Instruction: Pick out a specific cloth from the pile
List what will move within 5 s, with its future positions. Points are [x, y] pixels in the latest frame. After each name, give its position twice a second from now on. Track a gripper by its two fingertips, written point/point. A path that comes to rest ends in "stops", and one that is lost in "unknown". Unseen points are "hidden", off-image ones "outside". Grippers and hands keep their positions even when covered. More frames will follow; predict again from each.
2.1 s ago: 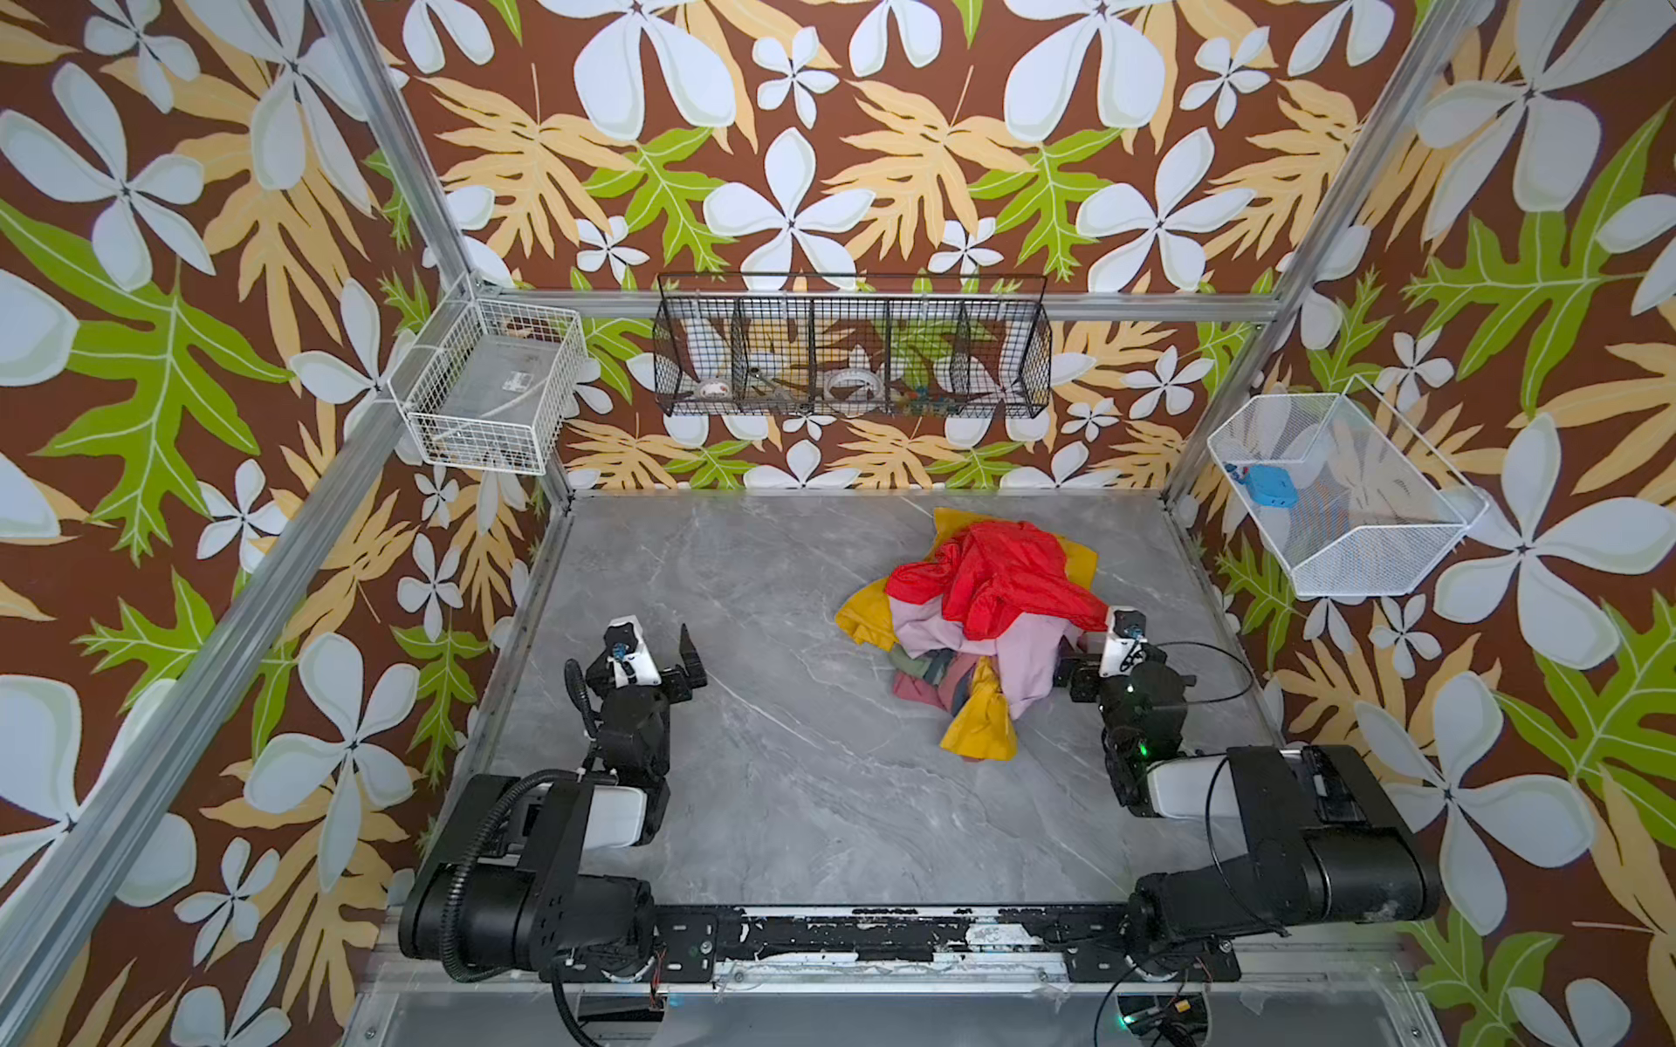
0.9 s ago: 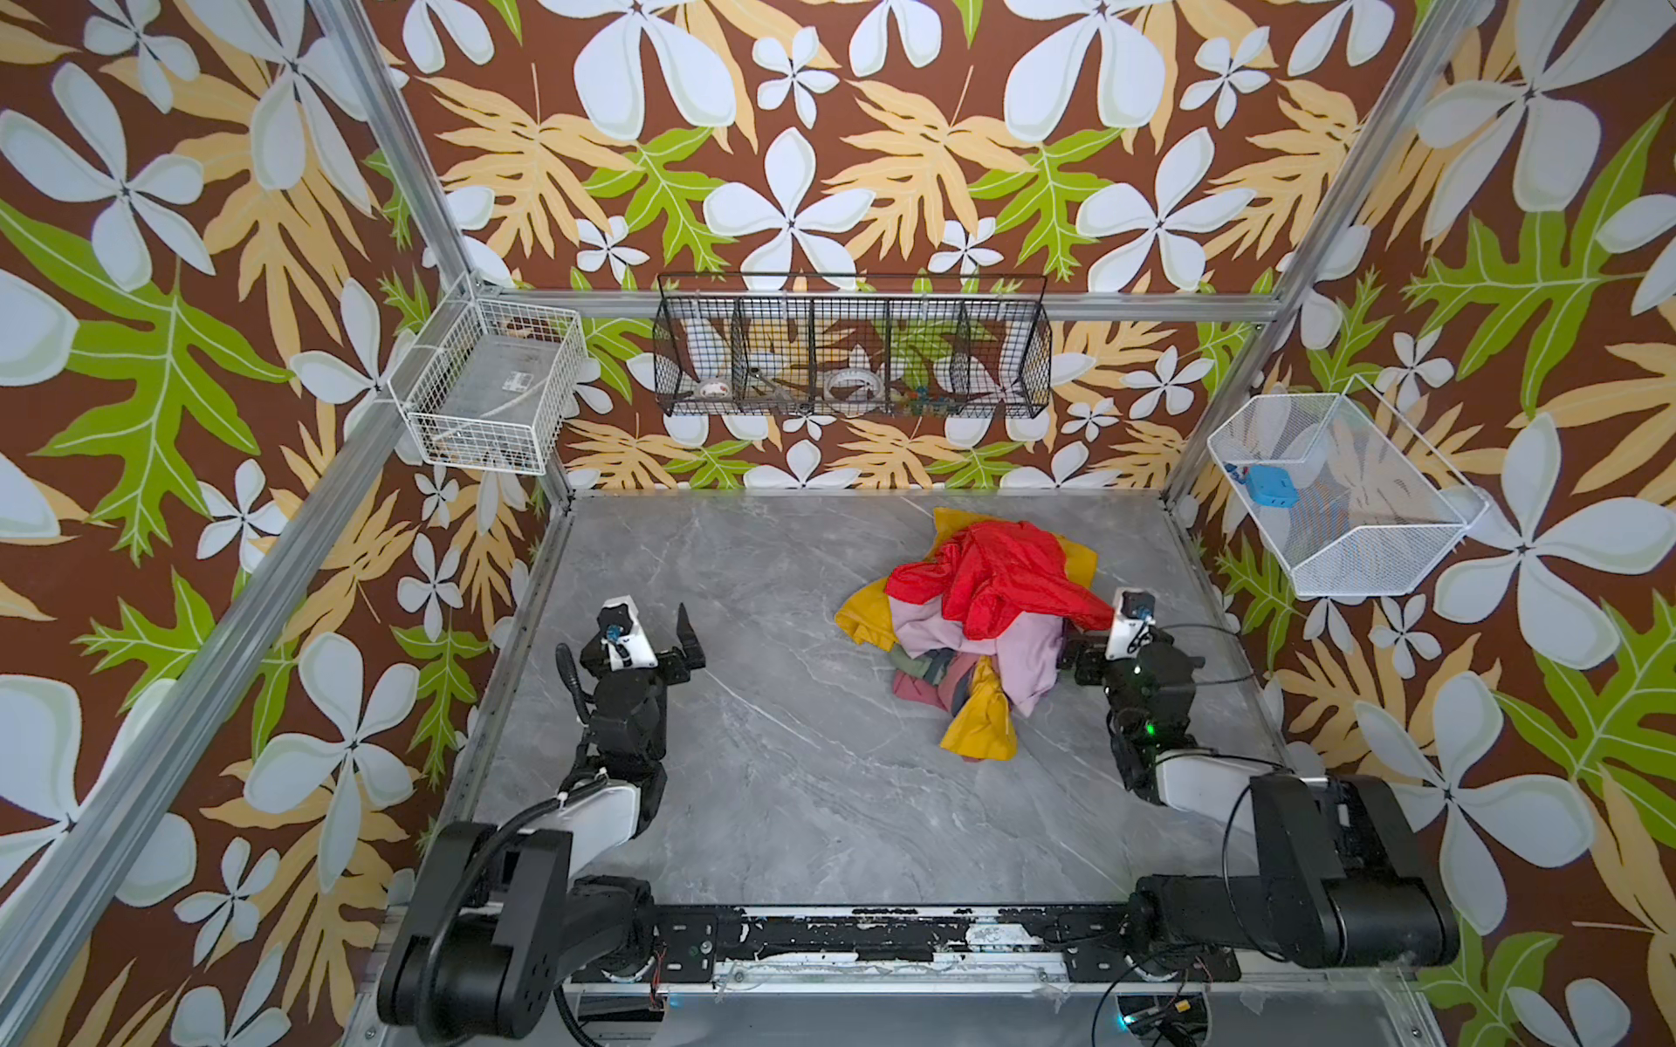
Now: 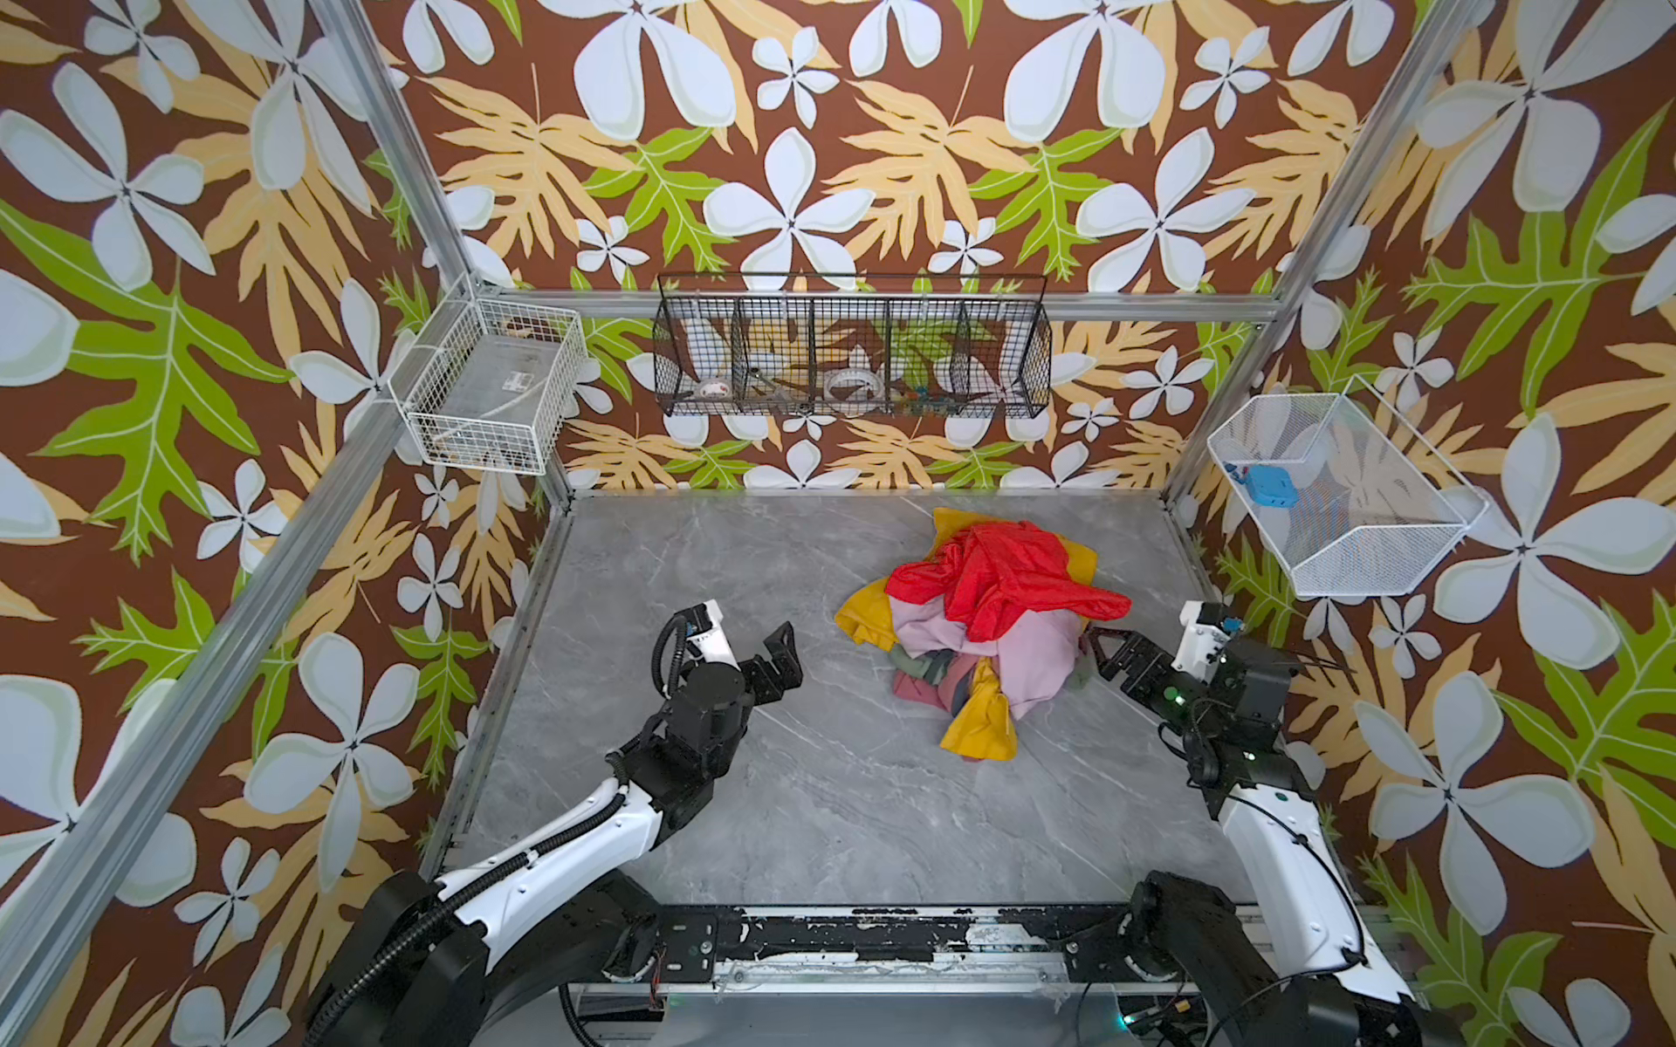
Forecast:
dusty pink printed shirt: [974, 641] [974, 641] [974, 641] [974, 641] [974, 641] [974, 641] [972, 641] [964, 638] [952, 634] [936, 625] [920, 615]
lilac cloth: [998, 644] [998, 644] [998, 644] [999, 644] [1001, 644] [1007, 642] [1008, 637] [1006, 631] [1002, 626] [995, 616] [985, 601]
robot's left gripper: [729, 643]/[789, 626] [847, 674]/[905, 676] [922, 679]/[965, 684] [941, 679]/[974, 683] [963, 678]/[966, 678] [971, 658]/[975, 659] [963, 647]/[967, 649] [953, 622]/[957, 623] [936, 595]/[941, 596] [916, 566]/[921, 567] [896, 540]/[901, 541]
robot's right gripper: [1091, 631]/[1131, 659] [1076, 650]/[1105, 673] [1063, 664]/[1087, 684] [1062, 666]/[1088, 686] [1062, 667]/[1088, 685] [1045, 665]/[1069, 681] [1007, 673]/[1029, 685] [993, 659]/[1019, 672] [996, 652]/[1025, 668] stops

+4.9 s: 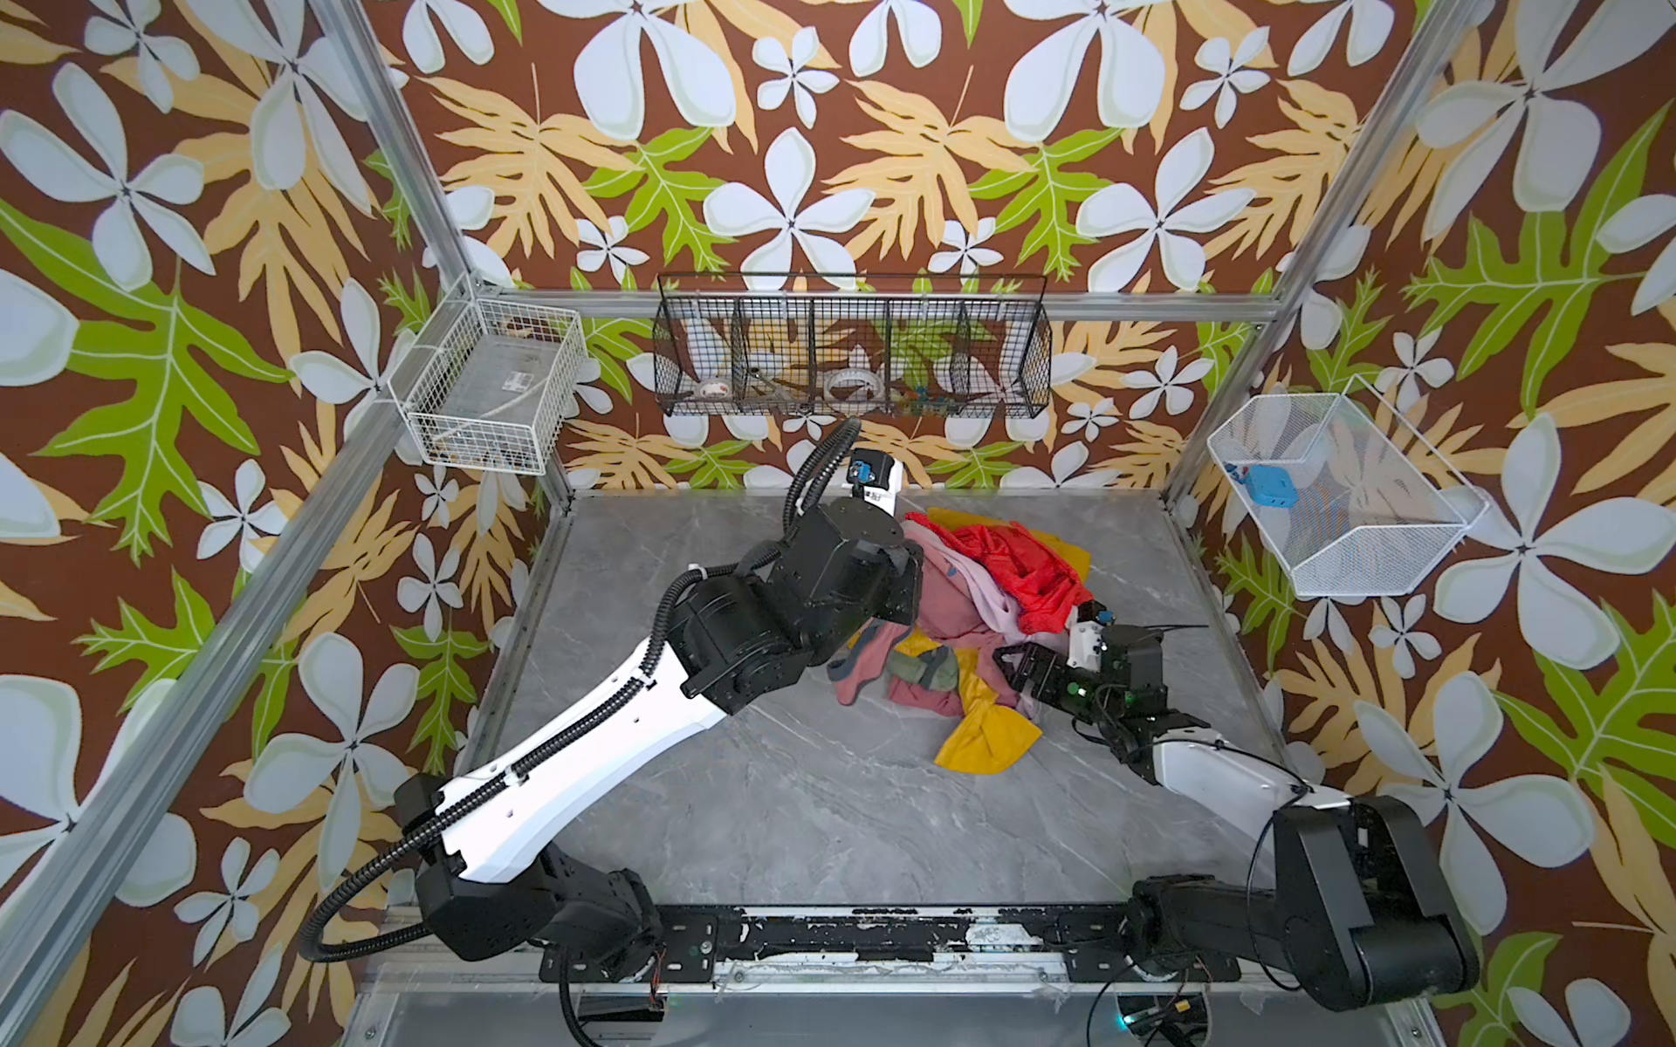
dusty pink printed shirt: [924, 618] [910, 608] [901, 597] [899, 584] [886, 602] [892, 584] [865, 566] [852, 587] [705, 650] [666, 651] [712, 672]
robot's left gripper: [902, 545]/[907, 546] [859, 514]/[864, 515] [857, 487]/[862, 488] [846, 457]/[852, 457] [842, 491]/[847, 491] [839, 466]/[845, 467] [776, 441]/[783, 441] [749, 452]/[756, 453] [645, 401]/[652, 401] [637, 443]/[644, 442] [707, 499]/[713, 499]

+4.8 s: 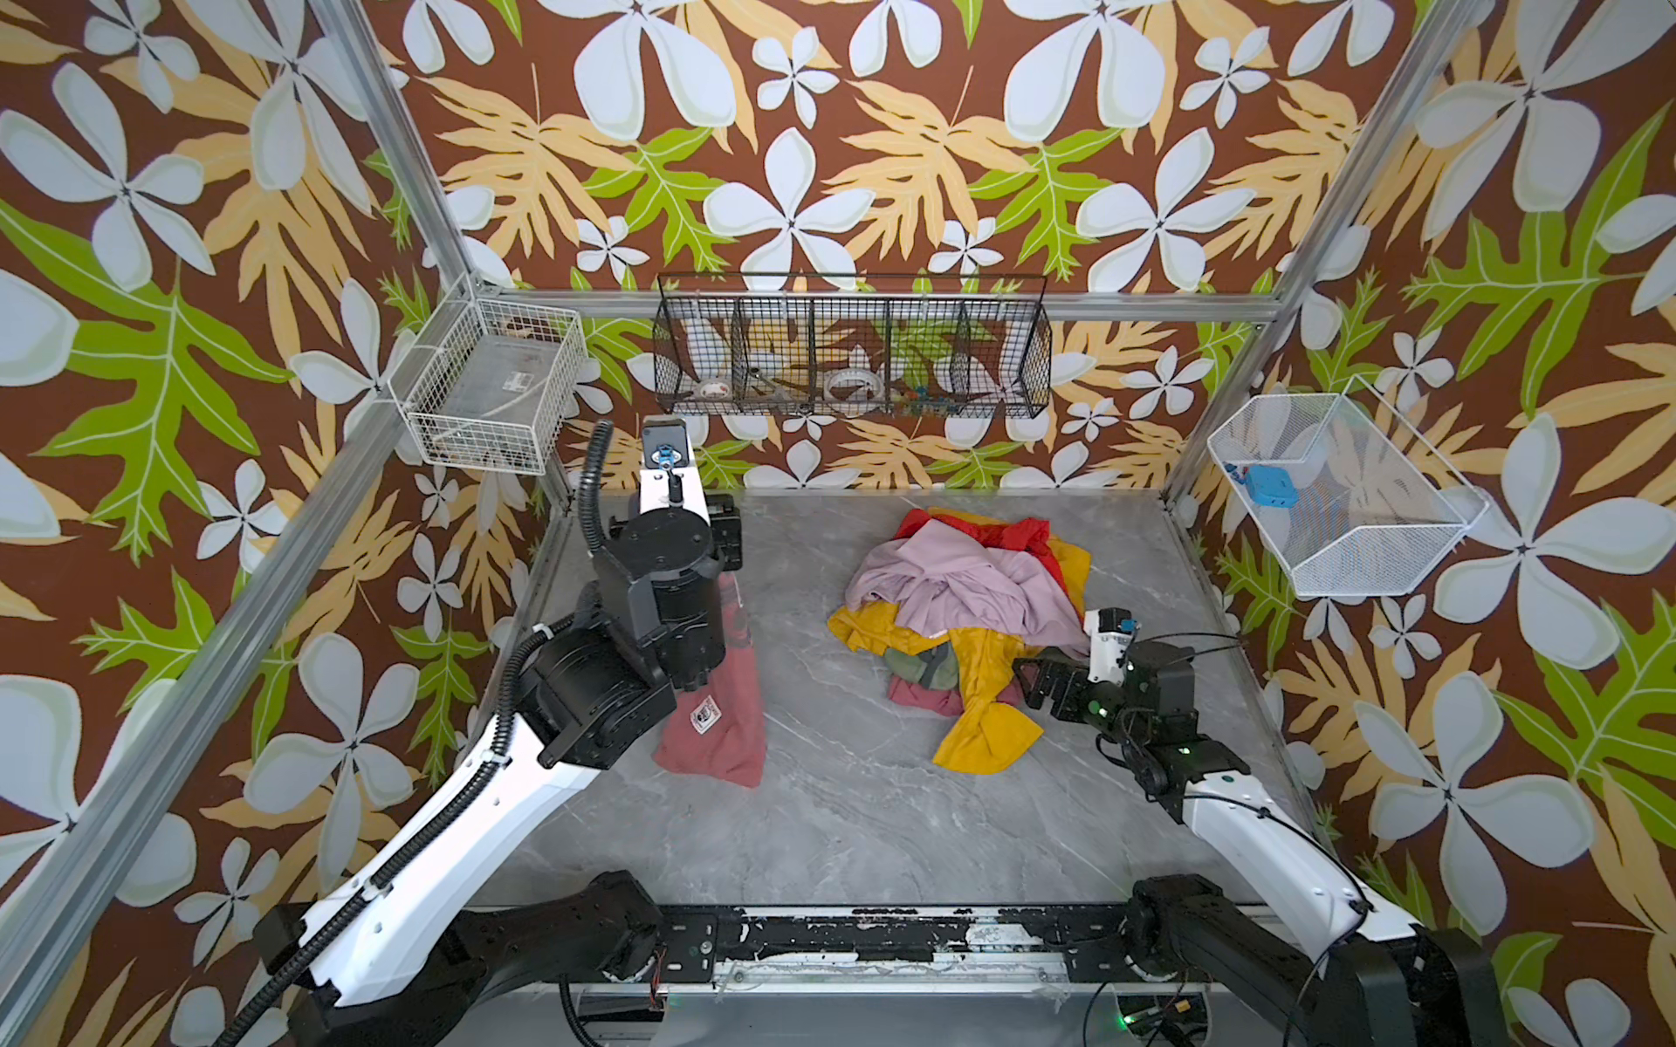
dusty pink printed shirt: [702, 665] [727, 683] [742, 698] stops
robot's left gripper: [676, 473]/[682, 472] [705, 544]/[710, 543] [701, 643]/[705, 641] [745, 701]/[749, 700] [754, 753]/[771, 746] [749, 726]/[798, 713] [703, 688]/[774, 673] [721, 694]/[787, 695] [738, 712]/[796, 712] [753, 705]/[777, 705] [761, 704]/[771, 703]

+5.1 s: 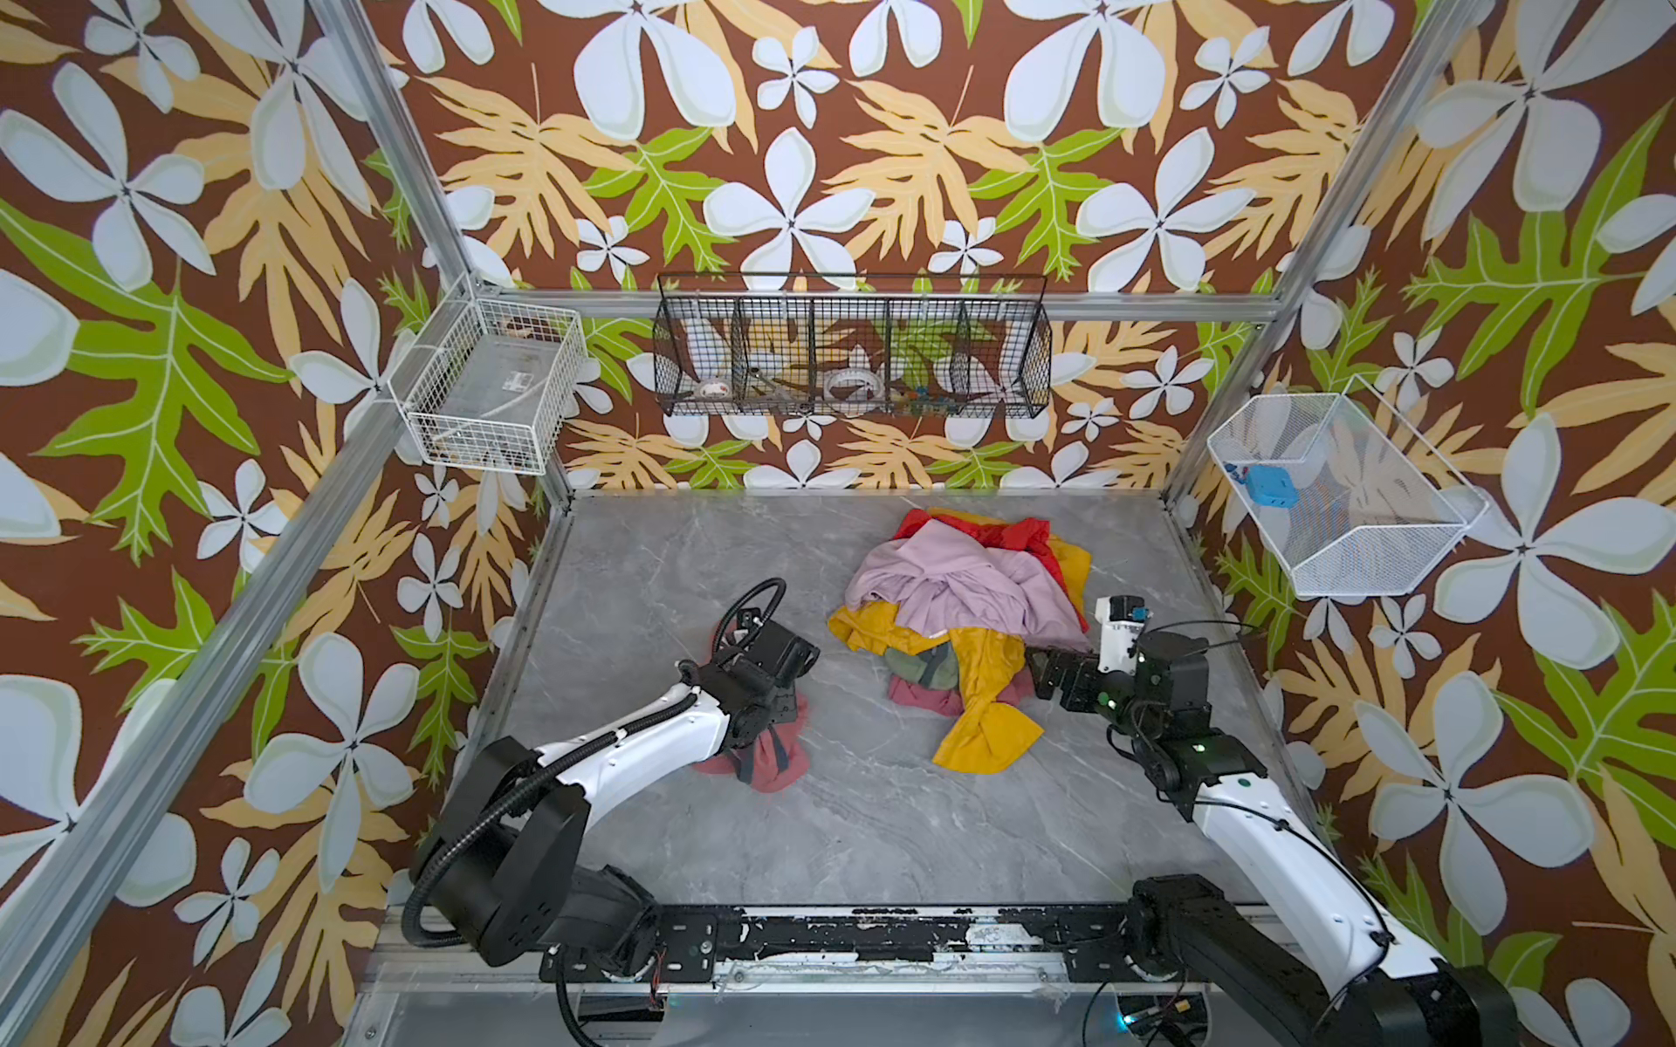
dusty pink printed shirt: [744, 709] [715, 649] [663, 573] [683, 585] [704, 599] stops
robot's left gripper: [757, 693]/[768, 692] [720, 621]/[732, 619] [663, 551]/[675, 549] [694, 552]/[705, 553] [715, 587]/[725, 587] [719, 596]/[754, 595] [699, 592]/[759, 589] [666, 602]/[732, 591] [615, 647]/[685, 627] [605, 673]/[674, 652] [595, 656]/[662, 636]
robot's right gripper: [1027, 651]/[1081, 658] [1029, 642]/[1083, 649] [1030, 636]/[1084, 643] [1034, 629]/[1089, 637] [1037, 635]/[1093, 644] [1042, 637]/[1100, 646] [1057, 622]/[1122, 632] [1070, 625]/[1140, 632] [1099, 656]/[1171, 674] [1090, 661]/[1162, 674] [1071, 640]/[1141, 645]

